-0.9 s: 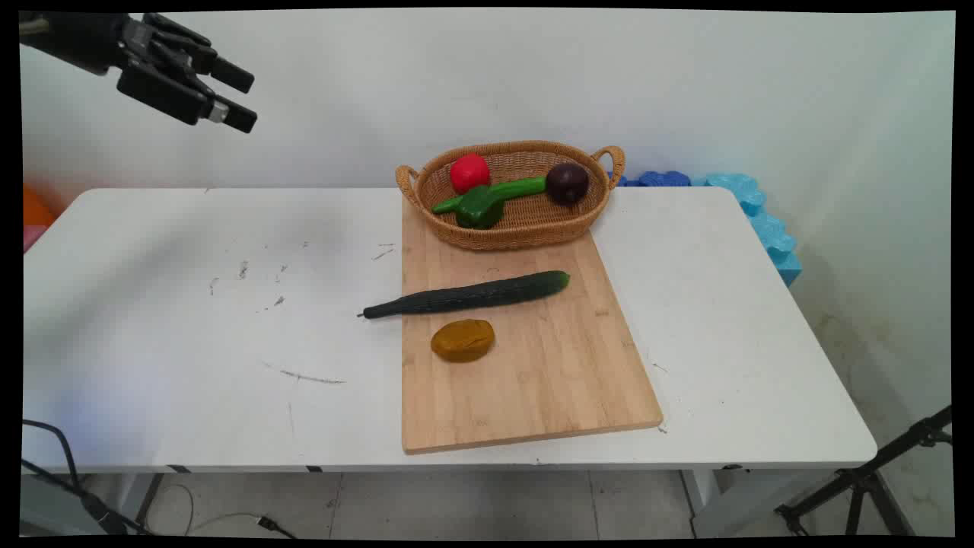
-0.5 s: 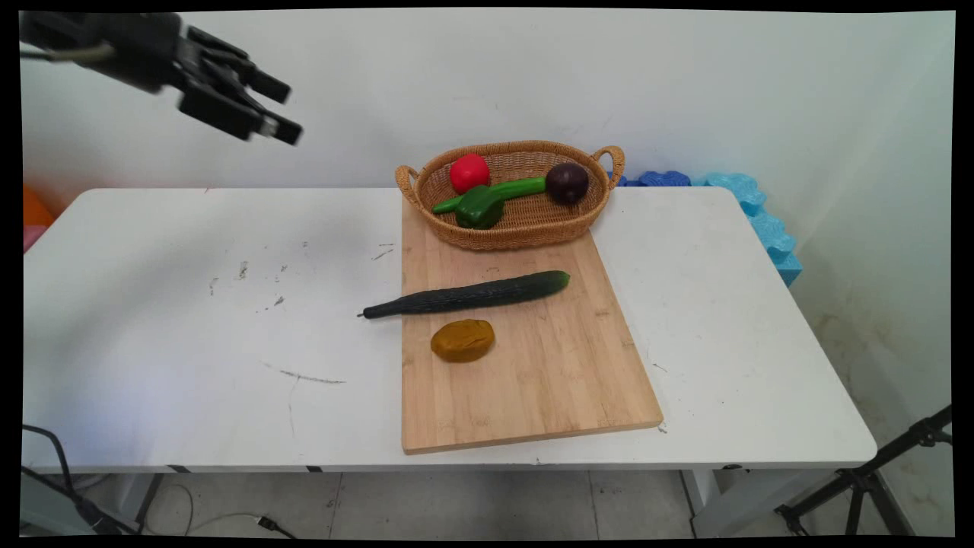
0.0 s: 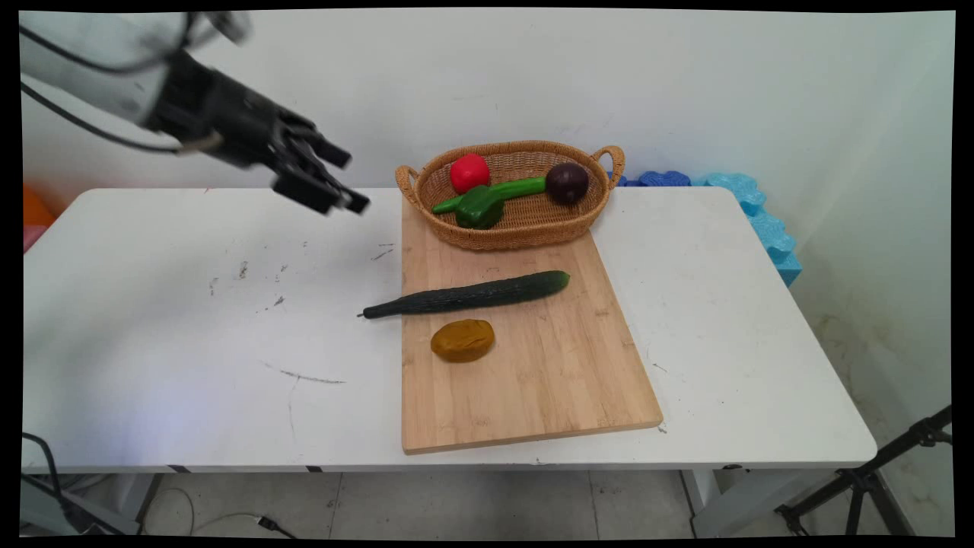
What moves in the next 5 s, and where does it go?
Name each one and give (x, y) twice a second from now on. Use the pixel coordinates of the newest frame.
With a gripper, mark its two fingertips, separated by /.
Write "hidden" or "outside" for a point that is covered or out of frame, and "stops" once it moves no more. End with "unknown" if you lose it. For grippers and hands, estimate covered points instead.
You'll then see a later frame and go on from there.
yellow-brown potato: (463, 341) (463, 341) (463, 341) (463, 341) (465, 346) (467, 316) (472, 250) (482, 188) (495, 178) (510, 196) (519, 207)
black robot gripper: (365, 205)/(347, 160) (411, 282)/(393, 234) (443, 333)/(430, 282) (459, 352)/(444, 299) (466, 354)/(457, 319) (467, 321)/(462, 292) (473, 251)/(466, 225) (487, 188)/(478, 170) (504, 178)/(494, 164) (518, 195)/(510, 180) (527, 205)/(519, 190)

